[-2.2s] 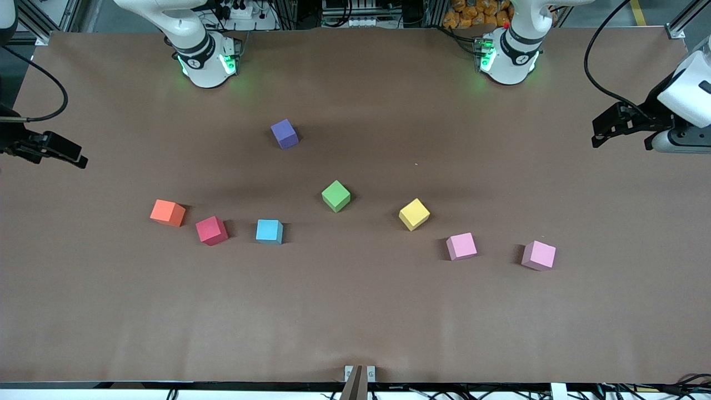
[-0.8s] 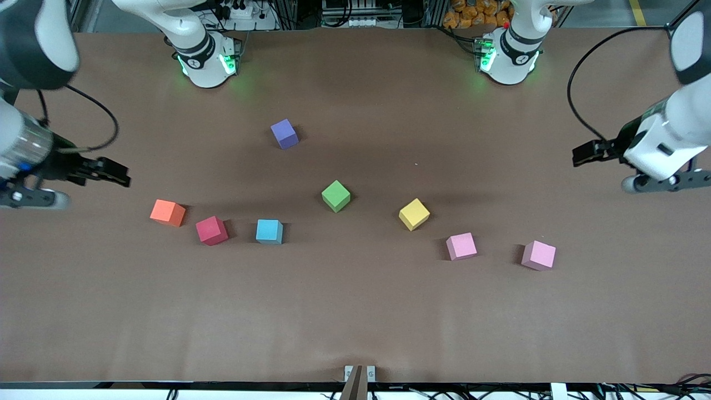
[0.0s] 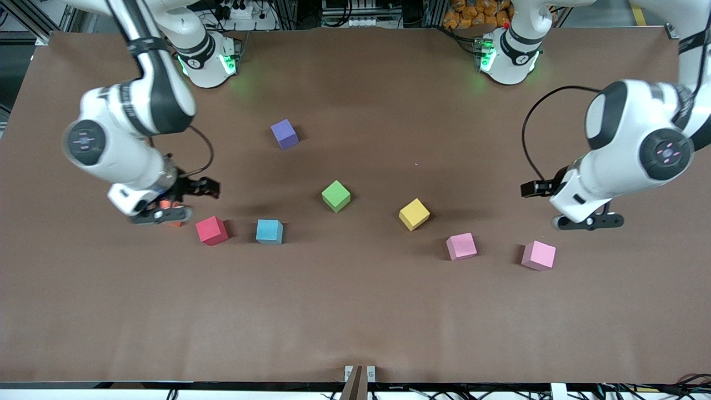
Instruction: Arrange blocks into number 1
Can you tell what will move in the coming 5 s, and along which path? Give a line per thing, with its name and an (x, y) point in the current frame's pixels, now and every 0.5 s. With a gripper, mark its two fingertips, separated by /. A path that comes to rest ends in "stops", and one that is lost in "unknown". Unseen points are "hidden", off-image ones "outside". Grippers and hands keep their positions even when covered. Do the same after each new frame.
purple block: (284, 133) (284, 133) (284, 133) hidden hidden hidden (297, 133) (327, 123) (343, 125) stops
robot's left gripper: (527, 194)/(564, 192) (501, 208)/(535, 202) (474, 222)/(505, 211) (444, 224)/(471, 208) (410, 225)/(434, 207) (408, 230)/(430, 211) (402, 226)/(425, 208) (403, 225)/(424, 209) (405, 223)/(421, 212) (405, 223)/(420, 212) (395, 210)/(411, 199)
robot's right gripper: (183, 199)/(216, 195) (227, 161)/(257, 153) (252, 135)/(278, 122) (272, 135)/(296, 122) (272, 136)/(296, 123) (275, 135)/(292, 126) (289, 136)/(304, 131) (326, 118)/(341, 114) (333, 122)/(350, 119) (324, 118)/(351, 115) (275, 136)/(306, 129)

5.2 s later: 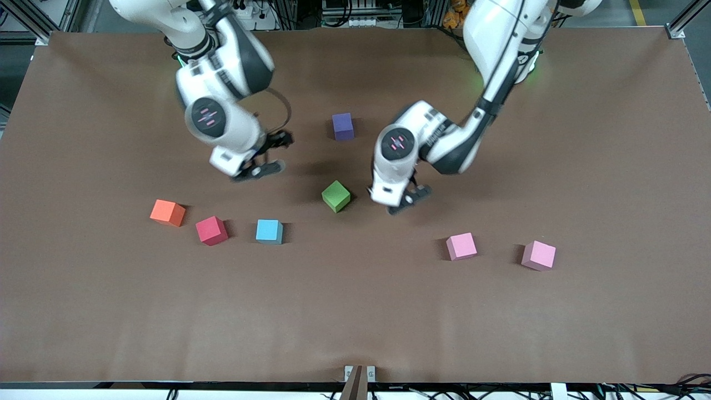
robot's left gripper: (381, 195)/(398, 186) (350, 163)/(368, 157) (338, 158)/(356, 154) (338, 149)/(355, 146) (334, 141)/(352, 138) (328, 139)/(354, 135) (368, 190)/(396, 180) (413, 227)/(441, 215) (449, 246)/(478, 236) (448, 251)/(477, 242) (447, 249)/(477, 242)
robot's right gripper: (256, 151)/(286, 144) (228, 190)/(258, 187) (232, 211)/(262, 209) (240, 214)/(269, 213) (243, 213)/(272, 213) (249, 213)/(278, 214) (249, 214)/(277, 217) (289, 205)/(315, 217) (312, 190)/(334, 209) (320, 184)/(340, 203) (325, 186)/(340, 198)

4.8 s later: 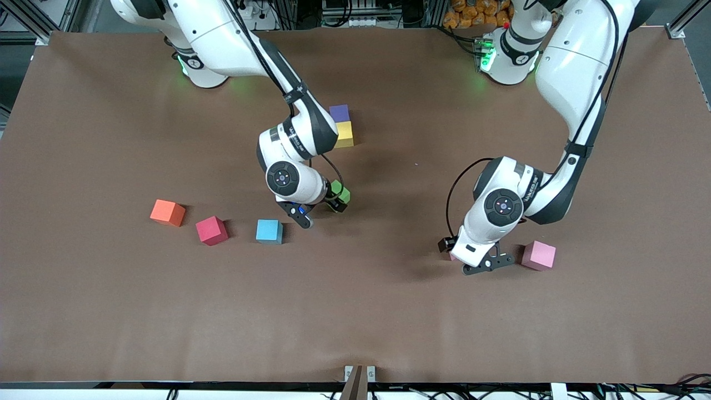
green block: (336, 196) (336, 189) (337, 171) (343, 157) (341, 157) (340, 156) (340, 156) (339, 156) hidden hidden hidden
pink block: (461, 247) (461, 247) (461, 247) (461, 247) hidden hidden hidden (358, 192) (348, 183) hidden hidden
robot's left gripper: (448, 250)/(477, 242) (447, 248)/(476, 241) (449, 249)/(478, 242) (449, 250)/(478, 242) (449, 248)/(475, 242) (448, 248)/(466, 242) (394, 224)/(412, 219) (350, 193)/(368, 189) (333, 177)/(351, 175) (333, 178)/(350, 176) (328, 171)/(346, 169)
robot's right gripper: (320, 183)/(341, 202) (328, 184)/(343, 193) (329, 163)/(347, 166) (333, 152)/(351, 153) (329, 152)/(348, 152) (317, 151)/(346, 154) (256, 180)/(288, 175) (185, 209)/(219, 200) (161, 224)/(195, 217) (163, 225)/(198, 219) (181, 229)/(212, 220)

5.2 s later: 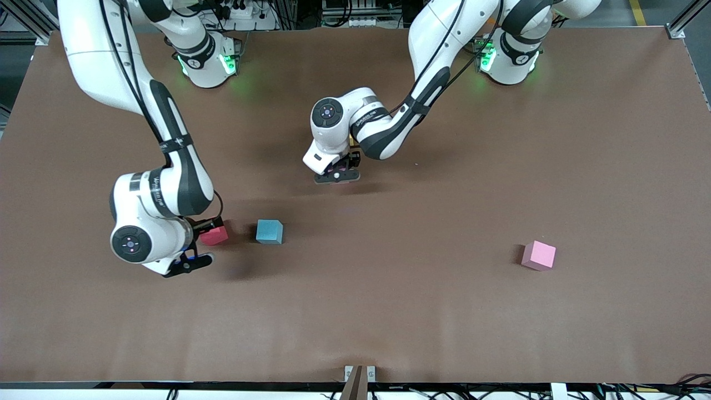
red block: (211, 231) (213, 231) (214, 231) (216, 232) (241, 225) (272, 215) (297, 206) (321, 198) (341, 191) stops
robot's left gripper: (327, 170)/(346, 168) (320, 173)/(348, 169) (362, 207)/(392, 196) (452, 252)/(480, 232) (505, 235)/(535, 216) (520, 205)/(551, 189) (568, 189)/(607, 180) (581, 164)/(626, 160) (597, 149)/(646, 146) (592, 146)/(640, 144) (591, 146)/(640, 144)
robot's right gripper: (186, 233)/(216, 223) (192, 236)/(220, 224) (195, 237)/(223, 226) (205, 235)/(222, 228) (211, 231)/(231, 226) (266, 208)/(286, 208) (303, 205)/(323, 204) (324, 193)/(343, 191) (330, 186)/(348, 184) (326, 187)/(353, 184) (291, 193)/(319, 180)

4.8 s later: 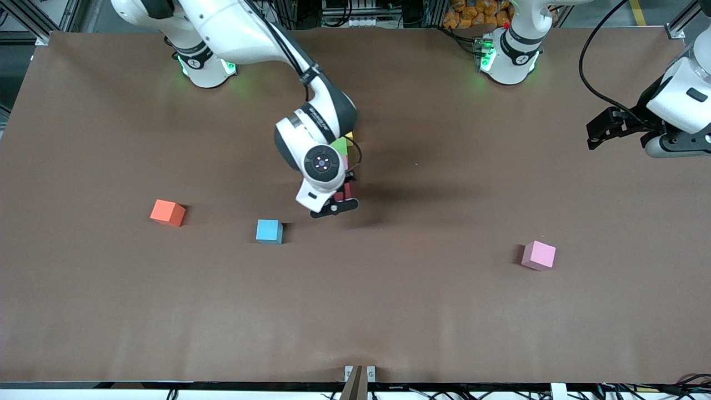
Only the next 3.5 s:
robot's right gripper: (314, 188)/(343, 180) (262, 196)/(292, 181) (188, 182)/(229, 177) (85, 153)/(127, 160) (33, 127)/(76, 134) (14, 124)/(60, 129) stops

